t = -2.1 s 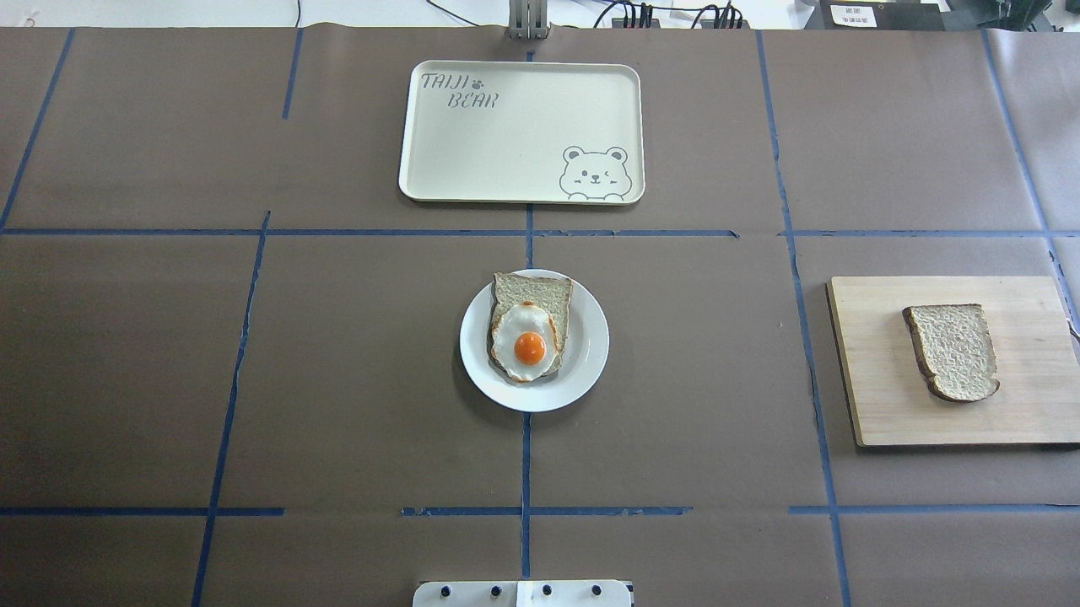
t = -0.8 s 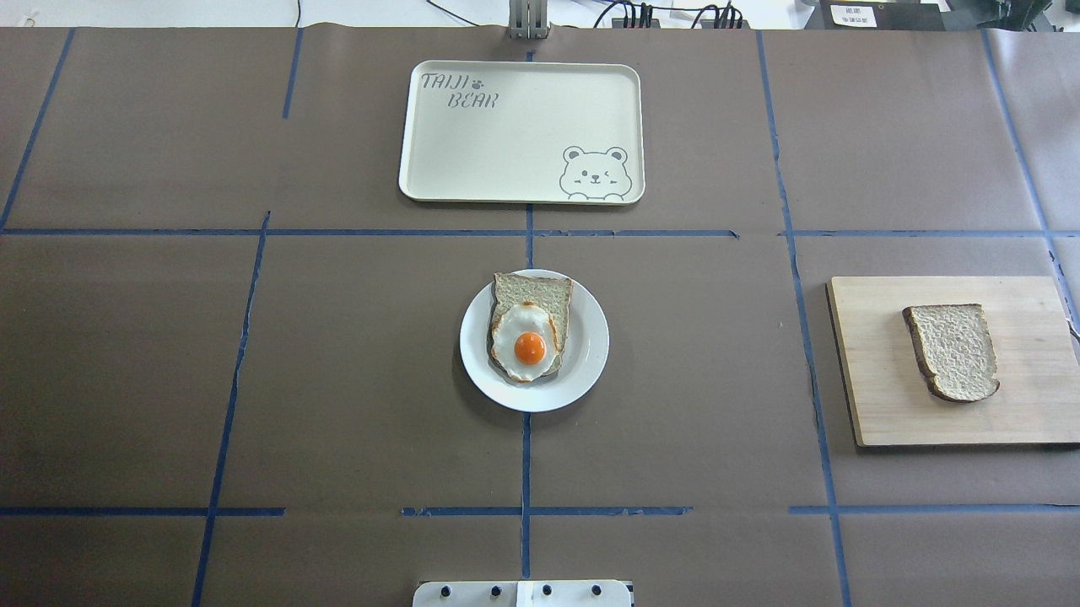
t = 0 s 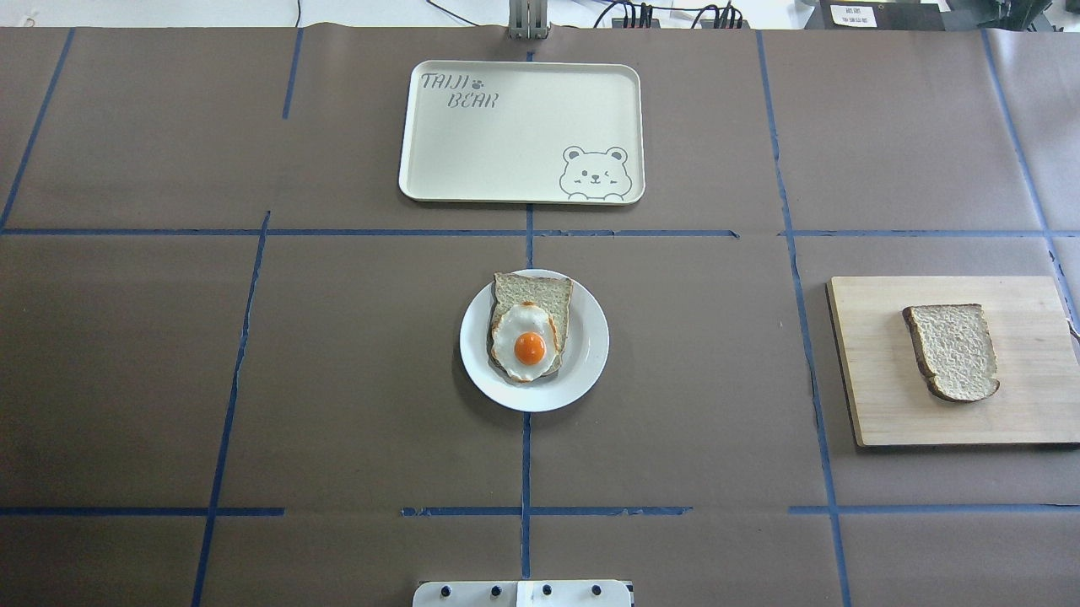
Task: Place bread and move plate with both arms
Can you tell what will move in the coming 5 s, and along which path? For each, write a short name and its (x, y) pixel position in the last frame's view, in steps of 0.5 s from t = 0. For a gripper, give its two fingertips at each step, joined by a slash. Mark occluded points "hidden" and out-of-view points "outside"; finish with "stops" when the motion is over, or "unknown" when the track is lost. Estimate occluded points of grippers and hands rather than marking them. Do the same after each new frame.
robot's right gripper: outside outside outside (988, 315)/(1045, 326) (962, 333)/(1020, 342) (967, 341)/(1023, 348) (971, 343)/(1020, 349) (971, 344)/(1015, 350) (968, 347)/(1011, 352) (970, 351)/(998, 354) (979, 354)/(985, 354)

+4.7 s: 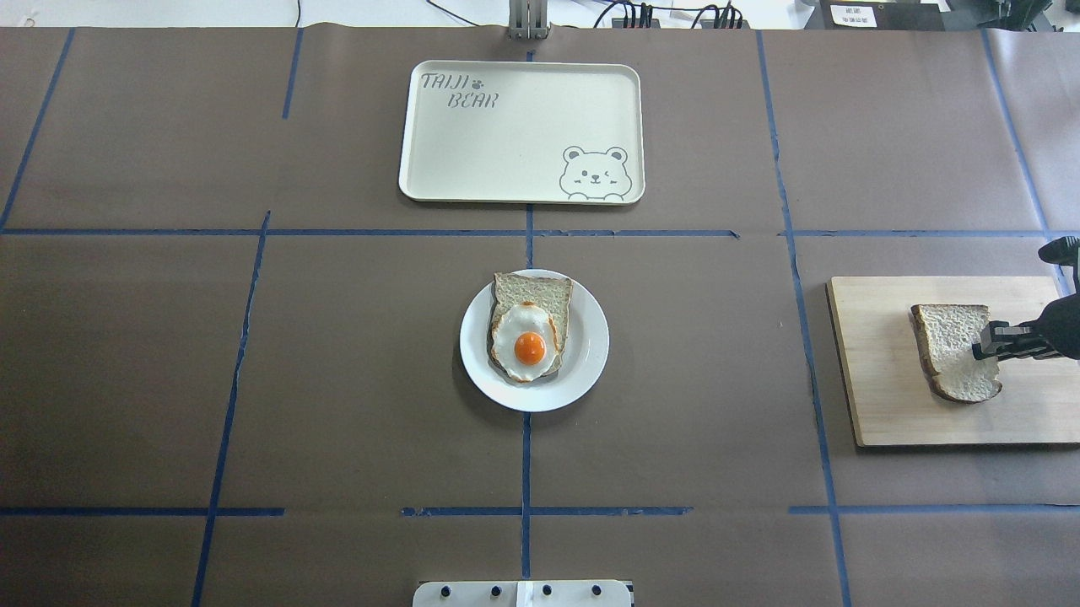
plain bread slice: (957, 351) (950, 349) (941, 343) (904, 267) (806, 221) (629, 265) (531, 313) (522, 325) (528, 330) stops
robot's right gripper: (976, 353)/(989, 355) (978, 353)/(983, 354) (975, 342)/(980, 343) (996, 282)/(1000, 283) (832, 210)/(836, 212) (636, 266)/(640, 268) (543, 322)/(548, 324) (546, 326)/(551, 327) (554, 333)/(558, 335) (554, 341)/(561, 343) (539, 324)/(588, 337)

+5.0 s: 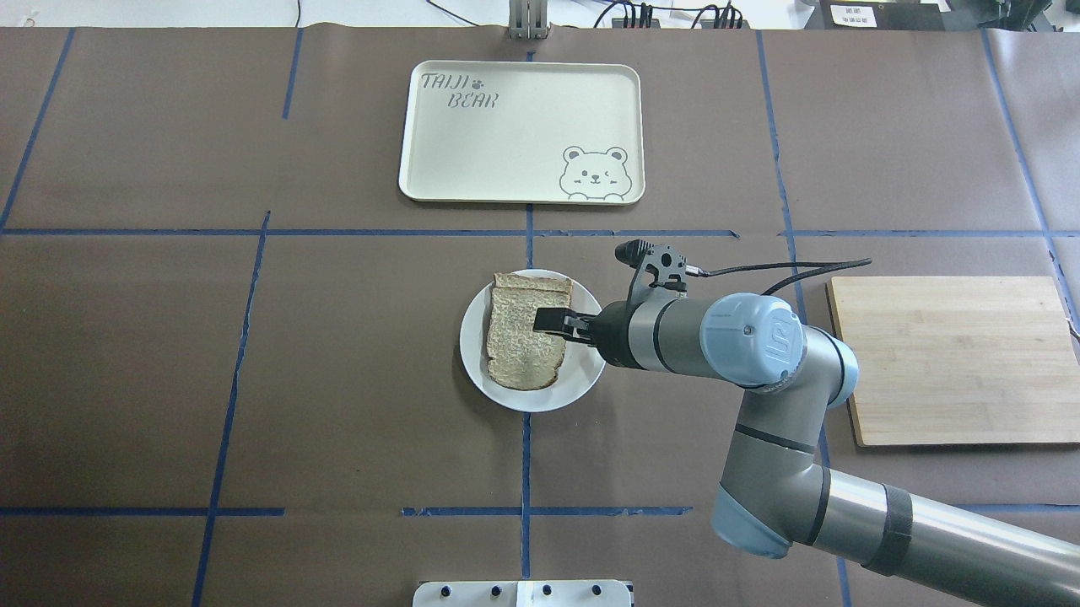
robot's left gripper: outside outside outside (83, 201)/(126, 176) (203, 213)/(236, 178) (280, 243)/(302, 201) (369, 299)/(387, 257) (413, 330)/(430, 297) (443, 336)/(455, 315) (463, 356)/(475, 338) (475, 355)/(486, 339)
robot's right gripper: (539, 323)/(588, 337) (581, 266)/(636, 286) (652, 246)/(720, 250) (789, 216)/(861, 201) (898, 208)/(970, 191) (974, 223)/(1043, 211) (995, 217)/(1064, 210) stops

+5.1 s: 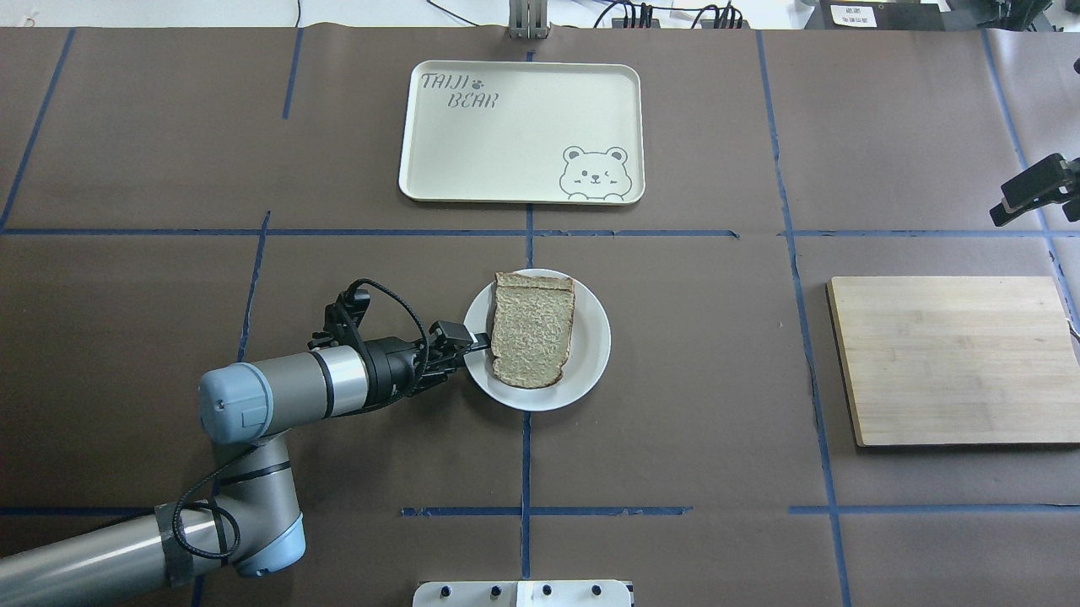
plain bread slice: (533, 336) (542, 332) (547, 324) (551, 306) (541, 238) (536, 149) (528, 105) (522, 100) (518, 109) stops
white round plate: (537, 339) (543, 337) (547, 330) (551, 315) (543, 247) (537, 160) (528, 117) (524, 110) (522, 117) stops
bread slice with fried egg: (533, 325) (539, 324) (543, 317) (546, 303) (535, 236) (527, 151) (517, 110) stops
robot's left gripper: (480, 353)/(491, 339) (495, 356)/(503, 346) (500, 354)/(503, 351) (506, 336)/(508, 334) (493, 272)/(494, 270) (502, 181)/(504, 178) (499, 133)/(500, 130) (496, 141)/(497, 138) (485, 153)/(490, 141) (401, 152)/(421, 102) (204, 111)/(233, 63)
robot's right gripper: (996, 220)/(1063, 215) (996, 220)/(1064, 216) (997, 222)/(1065, 217) (1000, 224)/(1068, 219) (1027, 232)/outside (1078, 232)/outside outside stops

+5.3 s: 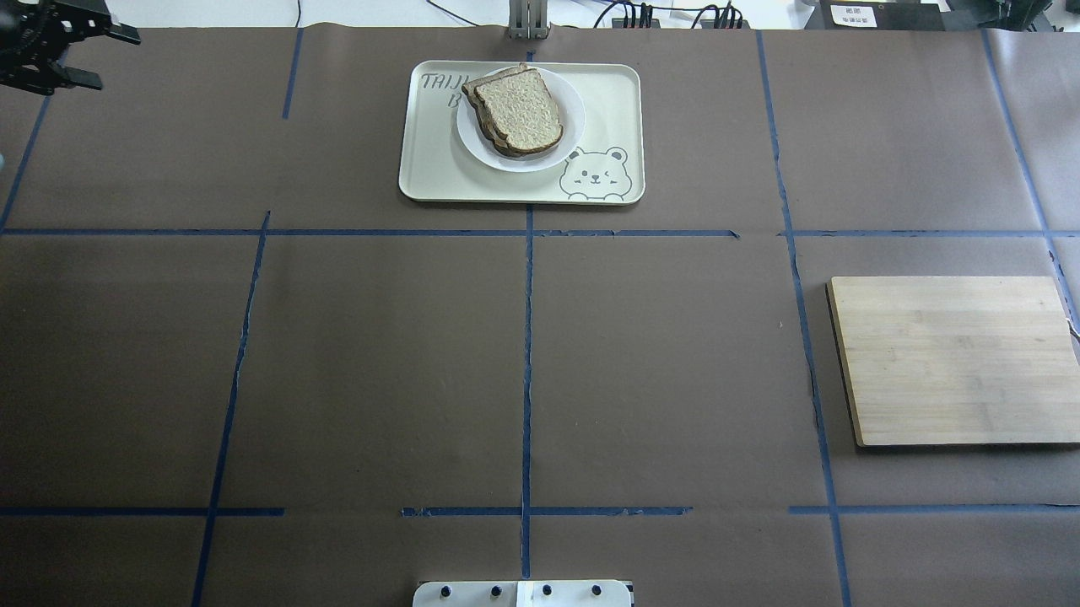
robot's left gripper: (105, 84)/(139, 42) outside/(17, 13) outside outside outside outside outside stops

